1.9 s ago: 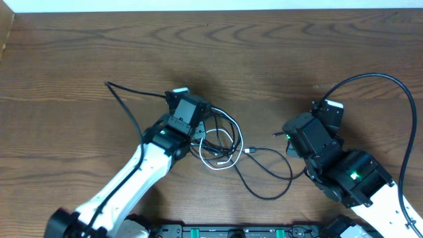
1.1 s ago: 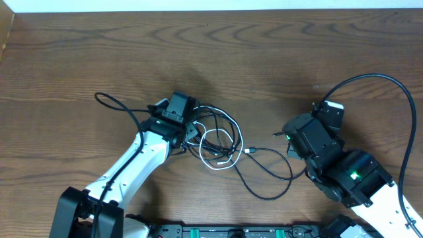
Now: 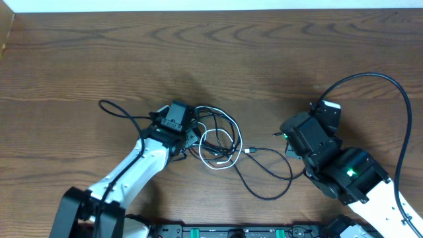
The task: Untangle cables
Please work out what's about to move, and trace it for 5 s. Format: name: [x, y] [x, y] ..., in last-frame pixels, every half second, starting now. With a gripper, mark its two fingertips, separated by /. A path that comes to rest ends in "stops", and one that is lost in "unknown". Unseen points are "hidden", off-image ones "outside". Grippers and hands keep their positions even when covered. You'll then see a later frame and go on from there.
white cable: [219, 138] [208, 130] [203, 125] [201, 124] [196, 125] [192, 128] [190, 130] [191, 134] [191, 138] [190, 140] [187, 137]
robot's left gripper: [182, 139]/[183, 138] [175, 124]/[177, 123] [175, 123]/[176, 122] [172, 119]/[173, 118] [167, 123]/[168, 122] [167, 124]/[168, 123] [167, 127]/[168, 126] [166, 127]/[167, 127] [166, 128]/[167, 127] [161, 122]/[162, 121] [160, 119]/[161, 118]
robot's right gripper: [304, 133]/[306, 133] [287, 134]/[287, 134] [273, 140]/[274, 140] [250, 140]/[255, 141] [222, 144]/[227, 145] [216, 148]/[216, 149] [214, 132]/[214, 132] [234, 128]/[235, 127] [250, 129]/[252, 129] [222, 151]/[230, 150] [195, 168]/[203, 167]

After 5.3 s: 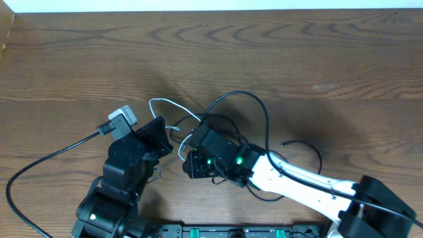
white cable: [185, 135] [185, 134] [184, 135] [183, 135] [191, 130] [200, 124] [210, 117] [219, 112] [214, 121] [211, 120] [211, 119]
robot's left gripper: [160, 119]/[161, 118] [160, 119]/[161, 118] [160, 122]/[161, 121] [160, 122]/[161, 122] [160, 122]/[161, 122] [160, 122]/[161, 122] [161, 125]/[162, 124] [164, 125]/[165, 124] [178, 112]/[180, 112] [187, 105]/[188, 104] [184, 102]/[186, 101]
robot's right gripper: [184, 167]/[193, 167] [186, 160]/[197, 161] [183, 155]/[199, 158] [191, 154]/[191, 154] [193, 132]/[193, 132] [215, 127]/[215, 127] [249, 104]/[249, 104] [279, 68]/[279, 68] [335, 51]/[335, 51] [288, 100]/[299, 98] [241, 130]/[256, 128]

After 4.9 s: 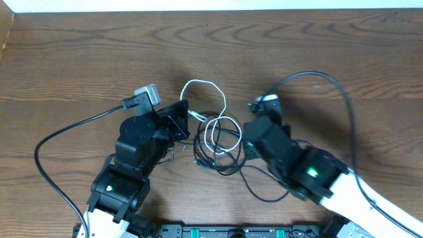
white cable: [211, 119] [211, 119] [206, 117] [201, 114] [190, 110] [179, 114] [187, 121] [178, 128] [155, 138] [149, 148] [155, 158]
robot's left gripper: [185, 102]/[186, 101] [184, 102]/[185, 102] [182, 105]/[184, 105] [178, 107]/[180, 107] [150, 103]/[151, 103] [147, 114]/[148, 114] [173, 122]/[174, 122] [156, 122]/[157, 121] [124, 146]/[125, 145] [124, 153]/[141, 136] [157, 159]/[182, 149]
robot's right gripper: [244, 127]/[259, 124] [229, 138]/[247, 140] [240, 135]/[240, 135] [230, 104]/[230, 104] [200, 109]/[200, 109] [201, 117]/[201, 117] [198, 111]/[198, 111] [176, 116]/[176, 116] [162, 123]/[162, 123] [198, 117]/[212, 115] [240, 108]/[254, 108]

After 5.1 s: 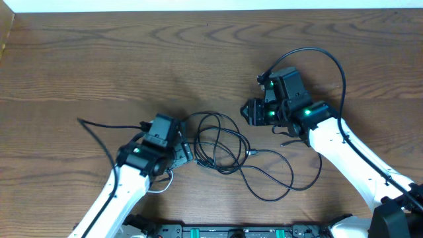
white cable: [156, 160] [158, 156] [162, 155] [162, 157] [161, 154] [162, 152] [163, 147] [162, 144] [163, 142] [165, 144] [159, 144]
robot's left gripper: [161, 160]/[186, 151] [161, 163]/[184, 147] [161, 161]/[186, 149] [155, 150]/[182, 134] [139, 193]/[159, 164] [153, 185]/[173, 159] [160, 161]/[188, 149] [161, 155]/[191, 148] [160, 147]/[186, 140] [166, 143]/[184, 138] [172, 133]/[174, 133]
robot's right gripper: [242, 111]/[255, 111] [244, 115]/[257, 115] [245, 116]/[258, 115] [246, 119]/[260, 118] stops

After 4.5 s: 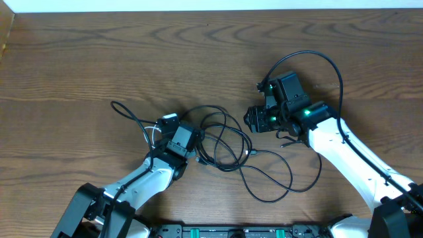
white cable: [165, 144] [159, 144] [114, 141] [82, 143] [55, 146] [50, 147] stops
robot's left gripper: [166, 143]/[184, 138] [172, 133]/[174, 133] [126, 120]/[127, 120] [63, 127]/[64, 126] [48, 131]/[48, 130] [48, 123]/[48, 122] [45, 142]/[53, 118] [53, 159]/[57, 129] [77, 136]/[78, 107] [119, 105]/[131, 82] [130, 138]/[152, 120]
robot's right gripper: [245, 119]/[263, 117] [245, 119]/[263, 117] [245, 119]/[263, 117] [245, 118]/[263, 116] [246, 129]/[266, 127] [242, 119]/[261, 116] [243, 122]/[261, 119] [234, 131]/[252, 127] [232, 137]/[252, 132] [235, 143]/[255, 140] [231, 141]/[249, 138]

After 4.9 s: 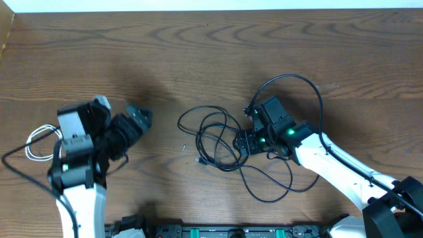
black cable: [239, 151] [236, 140] [234, 129] [231, 118] [228, 125] [225, 131] [225, 131] [225, 131] [226, 128] [229, 123] [232, 119]
robot's left gripper: [130, 134]/[150, 114] [132, 154]/[155, 135] [133, 157]/[156, 138] [133, 158]/[156, 138] [137, 158]/[158, 138] [138, 158]/[159, 138] [138, 159]/[159, 138] [135, 164]/[156, 142] [133, 167]/[155, 145] [130, 168]/[152, 146] [137, 155]/[159, 136]
robot's right gripper: [233, 143]/[253, 139] [212, 149]/[228, 142] [217, 146]/[217, 146] [213, 79]/[213, 79] [218, 74]/[225, 70] [220, 102]/[252, 84] [210, 134]/[238, 120] [182, 139]/[204, 129] [187, 120]/[187, 120] [202, 75]/[202, 75] [215, 71]/[215, 71]

